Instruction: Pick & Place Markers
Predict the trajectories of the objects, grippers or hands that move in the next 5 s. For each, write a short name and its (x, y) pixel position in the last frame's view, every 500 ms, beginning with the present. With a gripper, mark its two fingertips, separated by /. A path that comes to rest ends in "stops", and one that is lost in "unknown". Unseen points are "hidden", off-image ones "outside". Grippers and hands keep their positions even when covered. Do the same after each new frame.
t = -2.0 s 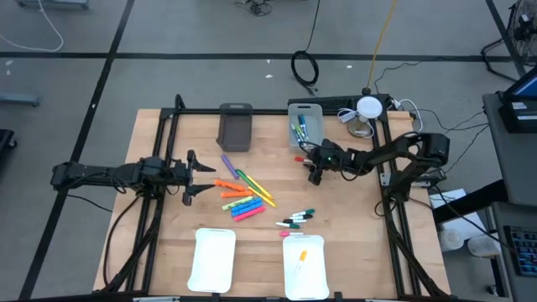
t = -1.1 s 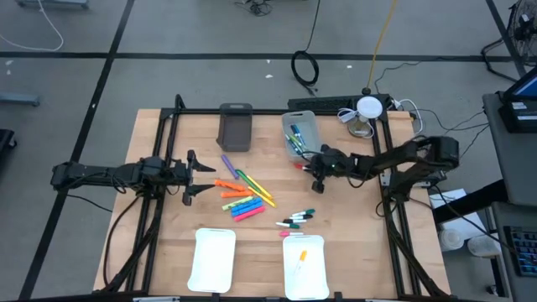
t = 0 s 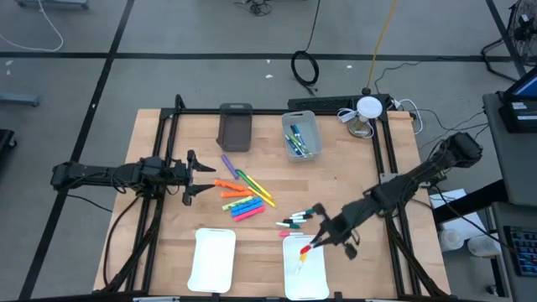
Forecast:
red-capped white marker: (312, 245) (306, 254) (309, 271) (313, 283) stops
black-capped white marker: (301, 217) (301, 217) (301, 217) (301, 217) (301, 217) (301, 217) (300, 217) (295, 215) (293, 212) (294, 209) (296, 214)
orange-capped white marker: (300, 261) (300, 261) (299, 260) (298, 258) (296, 256) (294, 254) stops
robot's right gripper: (313, 245)/(312, 243) (305, 254)/(305, 252) (311, 270)/(307, 264) (306, 265)/(301, 256) (310, 220)/(309, 212) (310, 219)/(310, 212) (308, 218)/(307, 211) (305, 213)/(304, 209) (301, 208)/(301, 207) (305, 205)/(305, 204) (305, 205)/(305, 204)

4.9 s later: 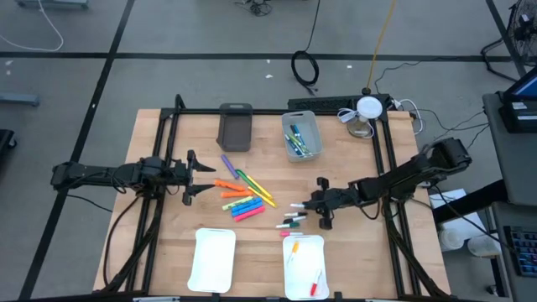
red-capped white marker: (315, 284) (315, 284) (315, 284) (315, 284) (315, 284) (315, 284) (315, 284) (315, 284) (315, 284) (317, 276) (319, 269)
green-capped white marker: (301, 206) (303, 210) (312, 241) (312, 267) (304, 261) (301, 258) (300, 263) (303, 268) (310, 272) (311, 265) (313, 259)
white plastic tray: (305, 268) (305, 268) (305, 268) (305, 268) (305, 268) (305, 268) (305, 268) (305, 268) (305, 268) (307, 262) (308, 257)
robot's right gripper: (303, 207)/(303, 206) (306, 210)/(306, 209) (314, 243)/(314, 242) (311, 269)/(309, 267) (306, 259)/(304, 257) (306, 260)/(304, 257) (307, 265)/(304, 261) (308, 268)/(303, 260) (306, 266)/(301, 258) (272, 220)/(272, 220) (277, 222)/(277, 222)

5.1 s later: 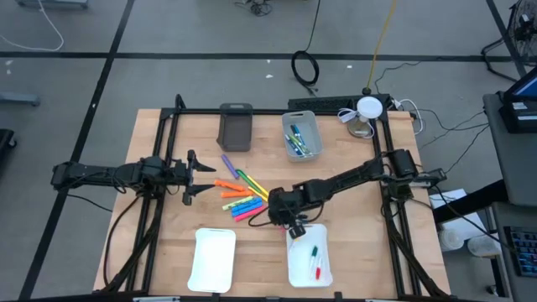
green-capped white marker: hidden hidden (298, 222) (298, 222) (298, 222) (298, 222) (298, 221) (294, 211) (290, 202) stops
black-capped white marker: hidden hidden (295, 215) (295, 215) (295, 215) (294, 215) (294, 214) (288, 207) (284, 203) stops
black-capped white marker: hidden hidden (294, 219) (294, 219) (294, 219) (294, 219) (294, 218) (290, 212) (286, 208) stops
robot's right gripper: (276, 222)/(276, 222) (275, 225)/(275, 225) (306, 208)/(306, 208) (319, 219)/(319, 219) (306, 218)/(306, 218) (294, 213)/(294, 213) (302, 224)/(302, 224) (294, 211)/(294, 211) (294, 221)/(294, 221) (300, 228)/(300, 228) (300, 231)/(300, 231)

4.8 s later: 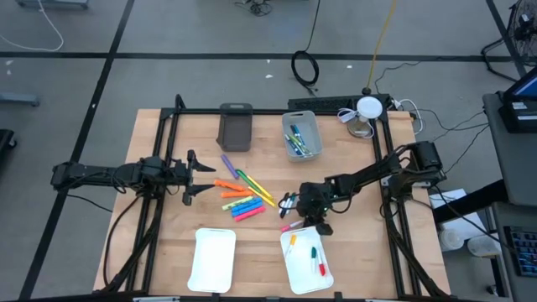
green-capped white marker: (290, 202) (290, 201) (289, 194) (288, 188) stops
black-capped white marker: (286, 208) (286, 208) (283, 202) (281, 196) stops
pink-capped marker: (292, 226) (291, 225) (287, 211) (284, 199) stops
orange-capped white marker: (290, 246) (289, 248) (284, 251) (279, 253) (279, 253) (279, 256) (279, 259) (279, 256) (282, 247) (289, 232) (294, 233)
white plastic tray: (306, 260) (305, 262) (302, 262) (299, 263) (299, 263) (299, 265) (299, 267) (299, 263) (302, 255) (307, 244) (310, 247)
robot's right gripper: (301, 229)/(301, 229) (292, 225)/(292, 225) (285, 207)/(285, 207) (284, 194)/(284, 194) (285, 212)/(285, 212) (291, 226)/(291, 226) (295, 230)/(295, 230) (292, 251)/(292, 251) (295, 225)/(295, 225) (318, 235)/(318, 235) (319, 248)/(319, 248)

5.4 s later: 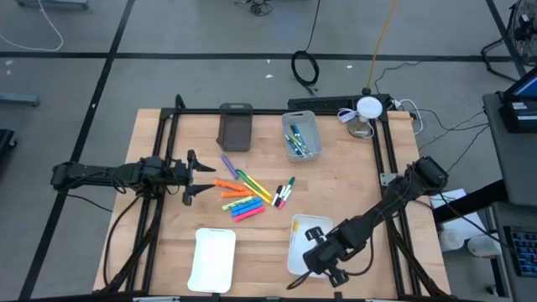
orange-capped white marker: (294, 232) (294, 232) (298, 240) stops
white plastic tray: (310, 247) (310, 247) (314, 255) stops
robot's right gripper: (318, 266)/(318, 266) (319, 277)/(319, 277) (328, 292)/(328, 292) (320, 273)/(320, 273) (287, 173)/(287, 163) (280, 184)/(278, 175) (282, 197)/(280, 188) (284, 195)/(282, 190) (283, 197)/(281, 190) (284, 201)/(281, 192) (286, 215)/(283, 206)

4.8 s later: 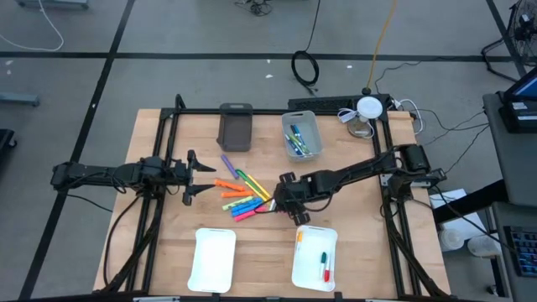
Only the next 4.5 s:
red-capped white marker: (327, 269) (322, 264) (317, 258) (315, 258) stops
green-capped white marker: (322, 264) (319, 257) (316, 250) stops
pink-capped marker: (288, 204) hidden hidden hidden hidden hidden hidden hidden hidden (312, 258)
orange-capped white marker: (299, 242) (305, 241) (312, 239) stops
white plastic tray: (315, 258) (320, 254) (325, 251) (327, 251) stops
robot's right gripper: (285, 207)/(282, 198) (287, 215)/(284, 206) (289, 215)/(286, 207) (288, 213)/(285, 204) (281, 211)/(280, 202) (284, 216)/(282, 207) (284, 216)/(283, 212) (282, 215)/(282, 214) (294, 227)/(293, 226) (322, 247)/(321, 245)

